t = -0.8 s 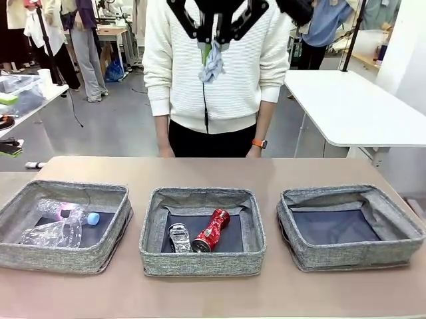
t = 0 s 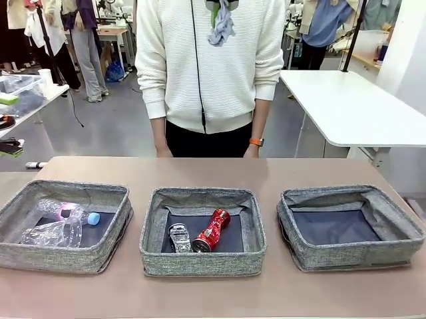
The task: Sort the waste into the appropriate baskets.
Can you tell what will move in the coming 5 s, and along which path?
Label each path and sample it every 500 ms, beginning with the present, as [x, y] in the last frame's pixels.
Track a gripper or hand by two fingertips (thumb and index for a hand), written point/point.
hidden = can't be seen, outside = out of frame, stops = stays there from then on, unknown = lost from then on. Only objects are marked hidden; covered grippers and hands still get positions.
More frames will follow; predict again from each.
crumpled paper ball: [221, 28] [221, 28] [221, 28] [221, 28] [221, 28] [221, 28] [275, 60] [328, 92] [359, 180] [350, 193] [348, 193]
hand on the right: [243, 165]/[246, 178] [243, 165]/[246, 178] [243, 163]/[246, 175] [240, 140]/[239, 146] [263, 140]/[280, 148] [286, 139]/[320, 151] [287, 139]/[321, 151] stops
robot's right gripper: [221, 24]/[216, 24] [221, 24]/[216, 24] [221, 24]/[216, 24] [221, 24]/[216, 24] [221, 24]/[216, 24] [221, 24]/[216, 24] [223, 26]/[219, 26] [320, 87]/[316, 86] [358, 173]/[354, 172] [351, 191]/[348, 190] [358, 194]/[337, 186]

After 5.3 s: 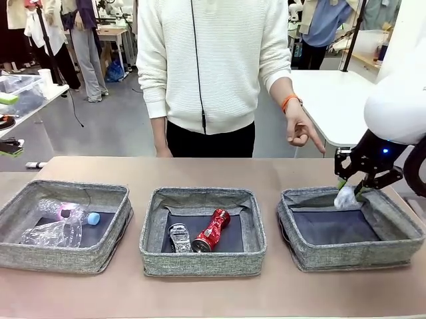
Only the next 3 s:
crumpled paper ball: [347, 198] [316, 221] [310, 225] stops
hand on the left: [173, 167]/[169, 179] [172, 167]/[168, 179] [164, 168]/[160, 180] [155, 168]/[152, 180] [151, 167]/[147, 179] [162, 168]/[158, 180] [176, 168]/[172, 180]
hand on the right: [290, 141]/[324, 153] [288, 141]/[322, 153] [257, 146]/[269, 154] [234, 160]/[239, 171] [220, 164]/[224, 176] [228, 165]/[232, 178] [248, 167]/[251, 179]
robot's right gripper: [353, 193]/[339, 187] [362, 194]/[331, 181] [346, 191]/[314, 171] [335, 171]/[326, 132] [383, 156]/[389, 107] [380, 160]/[385, 111] [381, 160]/[386, 111]

